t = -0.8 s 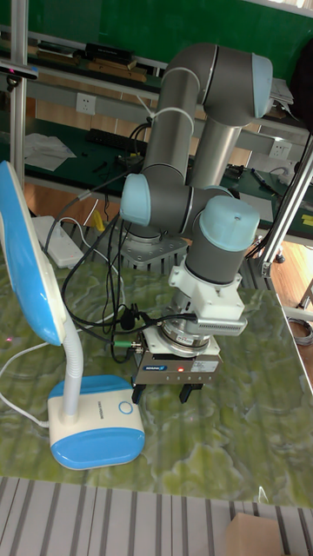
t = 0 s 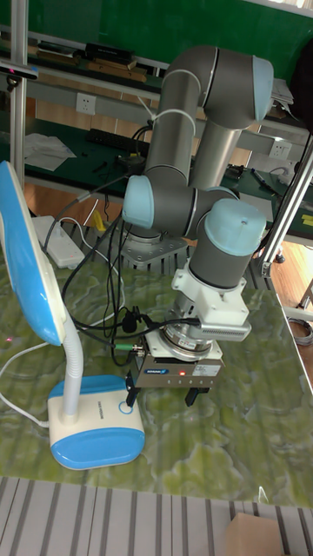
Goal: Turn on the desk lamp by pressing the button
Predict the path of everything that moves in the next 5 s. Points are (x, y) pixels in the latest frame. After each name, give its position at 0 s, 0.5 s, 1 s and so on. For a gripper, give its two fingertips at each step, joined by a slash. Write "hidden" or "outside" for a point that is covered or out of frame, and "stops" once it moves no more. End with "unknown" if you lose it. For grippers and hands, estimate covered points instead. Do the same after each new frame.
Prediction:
robot gripper: (129, 405)/(189, 405) (130, 409)/(189, 409) (130, 411)/(189, 411) (126, 407)/(183, 409) (125, 406)/(181, 409) (126, 408)/(183, 410) (126, 409)/(185, 411) (126, 410)/(185, 412) (126, 411)/(184, 413) stops

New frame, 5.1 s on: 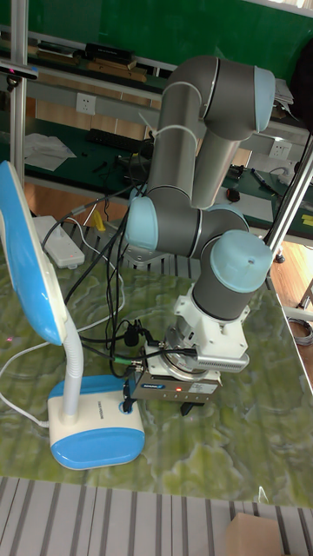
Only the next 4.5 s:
robot gripper: (126, 411)/(183, 415) (131, 411)/(190, 412) (135, 401)/(194, 402) (139, 388)/(199, 390) (139, 373)/(194, 374) (133, 353)/(175, 355) (126, 333)/(155, 336) (124, 322)/(143, 325) (128, 324)/(142, 327) (131, 327)/(141, 328)

